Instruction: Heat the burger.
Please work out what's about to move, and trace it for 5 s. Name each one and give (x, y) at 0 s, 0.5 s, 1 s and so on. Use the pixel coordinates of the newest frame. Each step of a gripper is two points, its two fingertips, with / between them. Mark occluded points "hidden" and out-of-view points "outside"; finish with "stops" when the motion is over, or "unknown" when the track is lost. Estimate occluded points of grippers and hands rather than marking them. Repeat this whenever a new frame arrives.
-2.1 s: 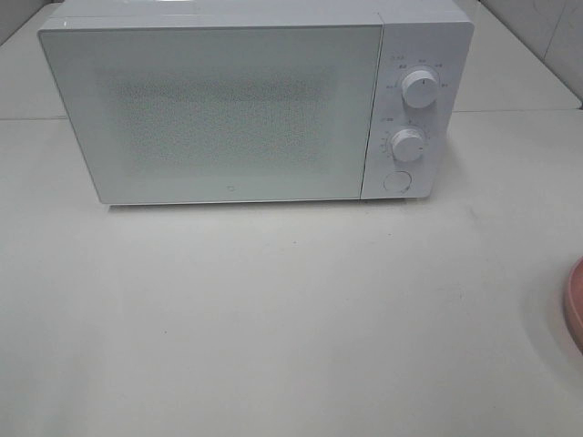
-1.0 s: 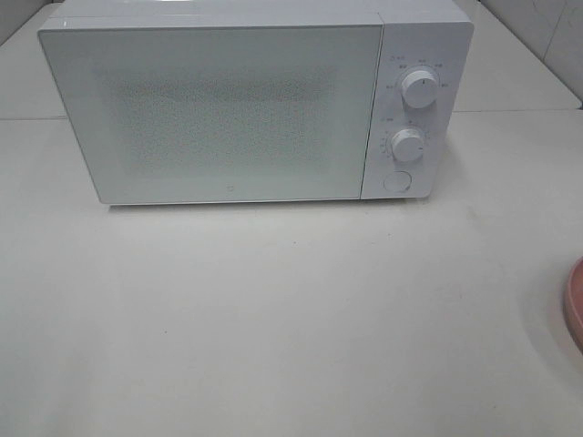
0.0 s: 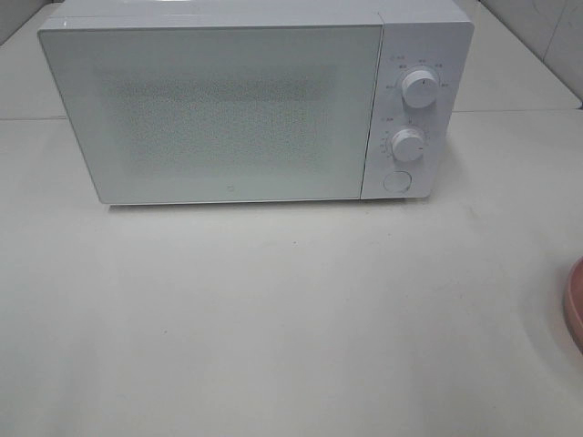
black robot gripper: outside outside (531, 73)/(537, 62) (471, 146)/(478, 132) (418, 172)/(428, 159) (394, 191)/(404, 180) (398, 197)/(406, 186) (414, 200)/(419, 191) (430, 204)/(431, 195) (423, 213)/(424, 205) (417, 196)/(418, 188)

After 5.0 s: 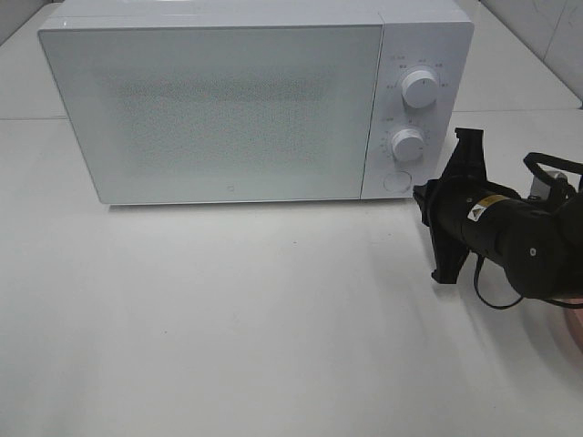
white microwave door: (219, 116) (219, 116) (219, 116) (219, 116) (219, 116) (219, 116) (219, 116) (216, 128) (202, 160) (162, 195) (148, 201)
black robot gripper: (417, 196)/(418, 188) (408, 193)/(409, 186) (401, 194)/(402, 187) (397, 189)/(398, 182) (394, 182)/(394, 176) (394, 182)/(394, 176) (393, 182)/(394, 176) (391, 182)/(392, 176) (389, 183)/(390, 177) (390, 183)/(391, 176) (399, 182)/(400, 176)

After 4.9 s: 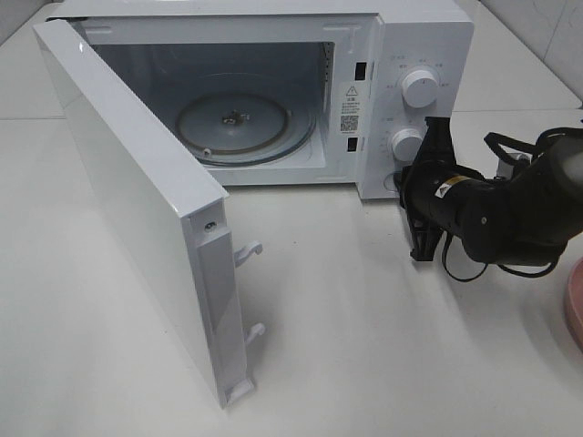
black robot gripper: (395, 182)/(396, 176) (412, 183)/(413, 176) (433, 199)/(436, 192) (457, 238)/(465, 230) (482, 276)/(495, 268) (555, 314)/(568, 304) (574, 294)/(581, 282) (564, 283)/(581, 268) (565, 307)/(581, 286) (550, 336)/(581, 310) (560, 338)/(579, 317)

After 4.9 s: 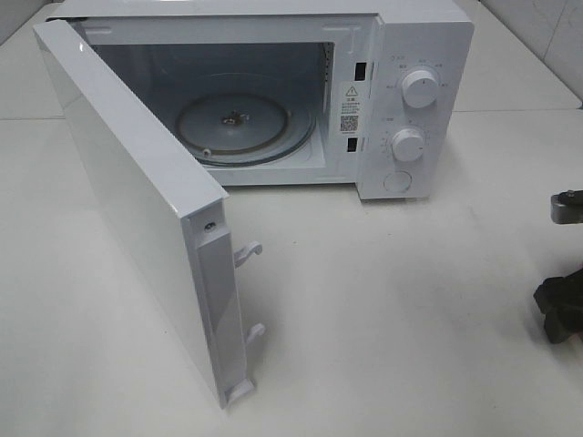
pink plate: (581, 307) hidden hidden hidden hidden hidden (581, 255) (576, 246) (537, 229) (492, 210) (434, 206)
burger with lettuce: hidden hidden hidden hidden hidden hidden hidden (581, 202) (547, 188) (502, 170) (429, 159)
black robot gripper: (555, 340)/(578, 317) (581, 332)/(581, 319) (581, 332)/(581, 320) (581, 338)/(581, 326) (581, 333)/(581, 320) (581, 302)/(581, 289) (581, 289)/(581, 273) (577, 260)/(577, 243) (555, 230)/(556, 211) (528, 201)/(531, 181) (473, 191)/(475, 172)

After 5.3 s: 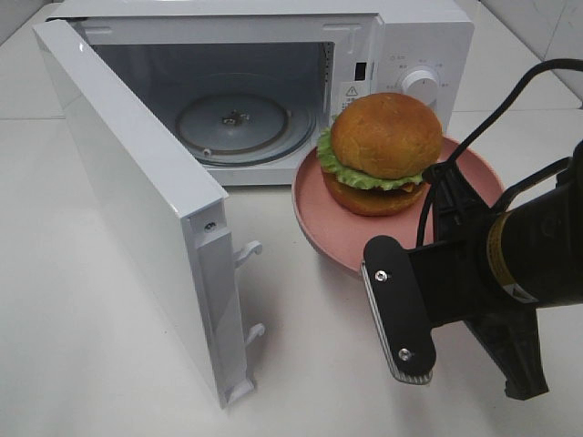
pink plate: (397, 207) (371, 210) (359, 228) (359, 228) (340, 201) (313, 183) (278, 173) (259, 161) (249, 151) (244, 137) (248, 132)
burger with lettuce: (381, 154) (345, 161) (327, 182) (328, 183) (312, 157) (290, 137) (257, 132) (242, 123) (235, 117) (233, 104) (238, 95)
black robot gripper: (436, 188)/(437, 169) (410, 192)/(408, 173) (408, 199)/(405, 181) (412, 194)/(409, 176) (392, 164)/(390, 146) (363, 146)/(360, 129) (323, 137)/(320, 121) (300, 126)/(297, 111) (285, 121)/(283, 106) (277, 110)/(275, 96) (274, 103)/(272, 90)

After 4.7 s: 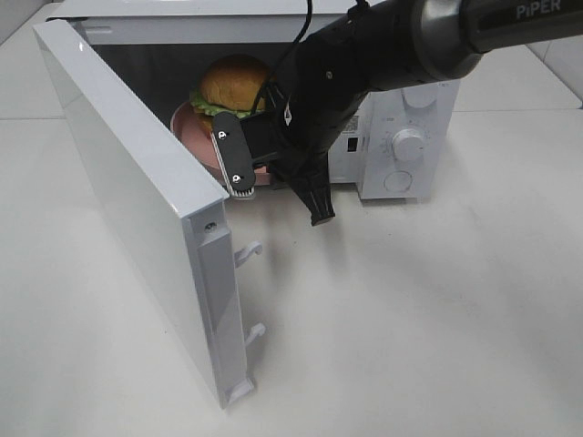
pink plate: (245, 137) (250, 128) stops
burger with lettuce: (235, 100) (240, 92) stops
black robot gripper: (276, 106)/(274, 93) (272, 101)/(270, 87) (270, 99)/(268, 86) (270, 100)/(268, 86) (272, 110)/(270, 79) (276, 114)/(275, 78) (286, 116)/(288, 75) (307, 122)/(315, 79) (348, 141)/(366, 103) (399, 167)/(429, 137) (449, 193)/(491, 171)

